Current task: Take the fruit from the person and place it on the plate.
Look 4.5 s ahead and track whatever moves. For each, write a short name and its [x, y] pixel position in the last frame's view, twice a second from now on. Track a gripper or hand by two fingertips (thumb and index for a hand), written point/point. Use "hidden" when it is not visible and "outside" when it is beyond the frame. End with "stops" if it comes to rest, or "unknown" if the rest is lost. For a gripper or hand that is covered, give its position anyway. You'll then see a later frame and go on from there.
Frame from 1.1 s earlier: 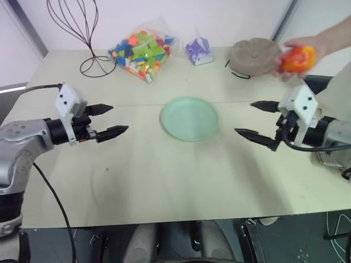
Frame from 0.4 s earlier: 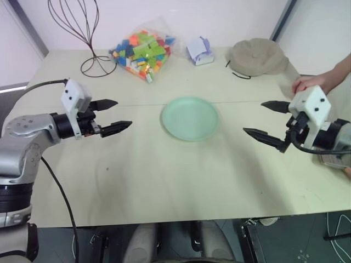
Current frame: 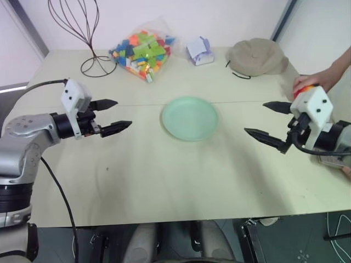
yellow-red apple: [305, 96] [253, 80] [205, 66] [200, 69] [195, 66] [194, 63] [195, 63] [194, 68] [190, 96] [186, 112]
left gripper: [118, 102]/[132, 122] [118, 102]/[133, 122] [120, 102]/[134, 122] [121, 102]/[135, 122] [122, 103]/[136, 123] [123, 105]/[136, 124] [121, 104]/[135, 124] [120, 106]/[135, 125] [121, 109]/[135, 129] [122, 116]/[137, 134]
right gripper: [262, 105]/[244, 129] [264, 101]/[244, 124] [254, 88]/[231, 108] [231, 65]/[205, 79] [218, 65]/[192, 79] [208, 60]/[182, 73] [206, 55]/[177, 67] [205, 61]/[178, 71] [199, 89]/[175, 98] [194, 106]/[175, 115]
human hand on the left: [294, 92]/[293, 90] [247, 72]/[239, 77] [206, 55]/[189, 69] [202, 59]/[183, 74] [197, 56]/[177, 70] [196, 53]/[176, 65] [198, 53]/[176, 66] [207, 58]/[187, 67] [253, 80]/[243, 73] [300, 94]/[290, 93]
human hand on the right: [342, 168]/[345, 155] [331, 164]/[337, 151] [327, 164]/[334, 148] [340, 173]/[346, 149] [322, 160]/[332, 137] [315, 153]/[324, 133] [315, 153]/[324, 134] [315, 153]/[324, 133] [315, 153]/[323, 133] [313, 152]/[320, 134]

